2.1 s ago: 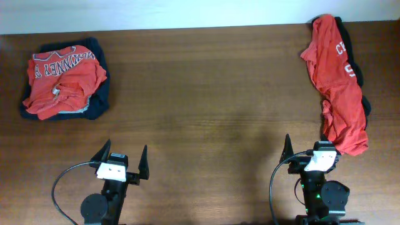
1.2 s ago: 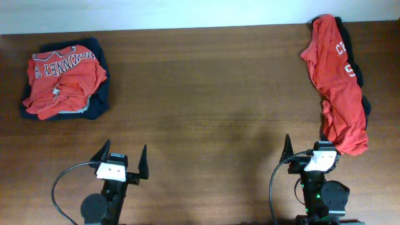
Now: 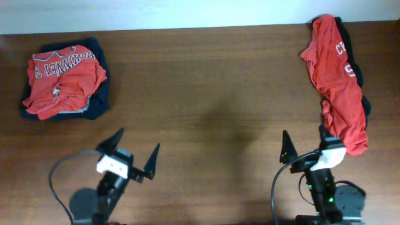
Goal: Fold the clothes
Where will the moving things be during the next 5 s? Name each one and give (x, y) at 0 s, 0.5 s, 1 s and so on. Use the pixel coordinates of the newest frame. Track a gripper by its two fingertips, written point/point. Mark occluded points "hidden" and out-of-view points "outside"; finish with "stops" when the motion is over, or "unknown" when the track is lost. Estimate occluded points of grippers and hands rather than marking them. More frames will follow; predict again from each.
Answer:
red T-shirt with white logos: (338, 86) (338, 86) (338, 86) (338, 86) (338, 86) (338, 86) (338, 86) (337, 82) (333, 75) (294, 67) (230, 71)
robot's left gripper: (123, 127)/(156, 142) (138, 90)/(164, 102) (146, 91)/(168, 96) (158, 93)/(180, 99) (155, 97)/(181, 103) (153, 101)/(179, 106) (153, 101)/(179, 106) (153, 99)/(179, 104) (153, 99)/(179, 104) (152, 94)/(179, 98) (142, 79)/(171, 87)
robot's right gripper: (286, 130)/(320, 125) (292, 96)/(326, 96) (284, 70)/(316, 71) (301, 54)/(330, 57) (319, 62)/(345, 67) (315, 67)/(333, 70) (315, 78)/(333, 79) (328, 84)/(329, 84) (337, 45)/(338, 45) outside (240, 27)/(240, 27)

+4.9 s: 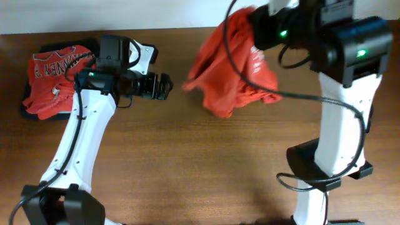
red T-shirt with white logos: (232, 67) (224, 84) (222, 86) (220, 86) (216, 70) (191, 70) (190, 77) (174, 85) (169, 87) stops
robot's left gripper: (143, 81)/(171, 86) (152, 74)/(176, 92) (173, 72)/(192, 94) (185, 81)/(187, 84) (156, 35)/(156, 35) (138, 17)/(138, 17) (141, 21)/(141, 21) (122, 17)/(122, 17) (125, 17)/(125, 17) stops
robot's right gripper: (249, 19)/(250, 19) (232, 36)/(233, 35) (226, 38)/(227, 38) (226, 39)/(226, 39) (242, 34)/(242, 34) (251, 36)/(252, 36) (241, 53)/(241, 52) (244, 82)/(254, 79) (241, 110)/(252, 106) (235, 129)/(245, 122) (231, 125)/(241, 116)

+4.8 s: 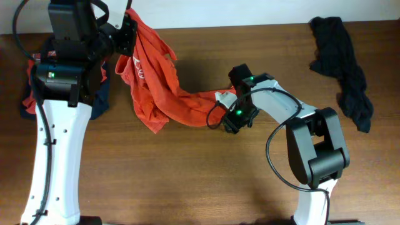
red T-shirt with white logos: (167, 88) (168, 88) (169, 88) (169, 88) (169, 88) (169, 88) (169, 88) (173, 82) (187, 62) (207, 98) (222, 132)
robot's left gripper: (127, 16)/(127, 16) (127, 16)/(127, 16) (127, 16)/(127, 16) (128, 18)/(128, 18) (128, 19)/(128, 19) (128, 19)/(128, 19) (128, 19)/(128, 19) (117, 11)/(117, 11) (75, 2)/(75, 2) (22, 52)/(22, 52) (71, 52)/(71, 52)
robot's right gripper: (227, 130)/(238, 121) (237, 120)/(244, 116) (253, 113)/(254, 112) (243, 117)/(252, 111) (238, 114)/(247, 108) (239, 112)/(246, 107) (241, 115)/(243, 114) (249, 96)/(249, 96) (312, 35)/(313, 35) outside (378, 70)/(378, 70)

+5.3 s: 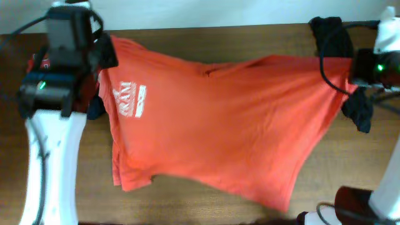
red T-shirt with white logos: (219, 117) (217, 102) (217, 93) (219, 99) (225, 118) (231, 133) (231, 122) (225, 103) (220, 96) (218, 96) (217, 97)
robot's left gripper: (95, 42)/(95, 42) (111, 40)/(111, 40) (118, 36)/(118, 36) (95, 30)/(95, 30) (73, 53)/(73, 53) (68, 74)/(68, 74) (106, 56)/(106, 56) (131, 39)/(131, 39) (142, 32)/(142, 32) (125, 28)/(149, 24) (123, 46)/(153, 45)
robot's right gripper: (356, 67)/(356, 67) (347, 53)/(348, 53) (330, 52)/(330, 52) (366, 59)/(366, 59) (398, 89)/(398, 89) outside (368, 79)/(368, 79) (334, 39)/(334, 39) (303, 26)/(304, 26) (281, 18)/(308, 19) (291, 30)/(320, 35)

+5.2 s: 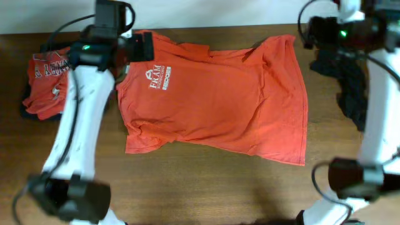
robot's left gripper: (112, 50)/(146, 47) (100, 85)/(138, 78) (113, 123)/(145, 112) (129, 152)/(151, 142) (131, 157)/(145, 151) (129, 154)/(143, 148) (132, 152)/(142, 148) (139, 146)/(139, 146) (134, 111)/(134, 111) (122, 104)/(122, 104) (117, 103)/(117, 103)
robot's right gripper: (303, 41)/(337, 48) (321, 69)/(361, 80) (310, 107)/(346, 120) (293, 127)/(325, 139) (292, 125)/(324, 137) (292, 125)/(324, 137) (292, 127)/(324, 139) (294, 127)/(322, 138) (289, 144)/(313, 153) (284, 159)/(302, 166) (284, 157)/(301, 164)

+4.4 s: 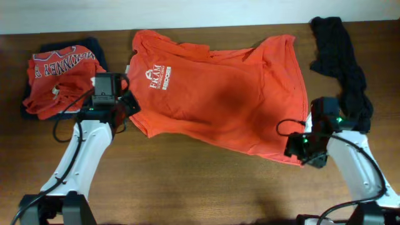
red T-shirt with white logos: (217, 94) (217, 93) (217, 93) (217, 92) (217, 92) (217, 92) (214, 71) (222, 59) (230, 56) (226, 49) (218, 38)
robot's left gripper: (125, 104)/(125, 104) (117, 103)/(117, 103) (117, 102)/(117, 102) (117, 102)/(117, 102) (117, 104)/(117, 104) (117, 104)/(117, 104) (96, 59)/(96, 59) (63, 12)/(63, 12) outside outside outside
robot's right gripper: (285, 154)/(303, 161) (284, 157)/(302, 164) (282, 161)/(299, 169) (283, 163)/(294, 169) (281, 162)/(293, 167) (288, 165)/(288, 165) (330, 83)/(330, 83) outside outside outside outside

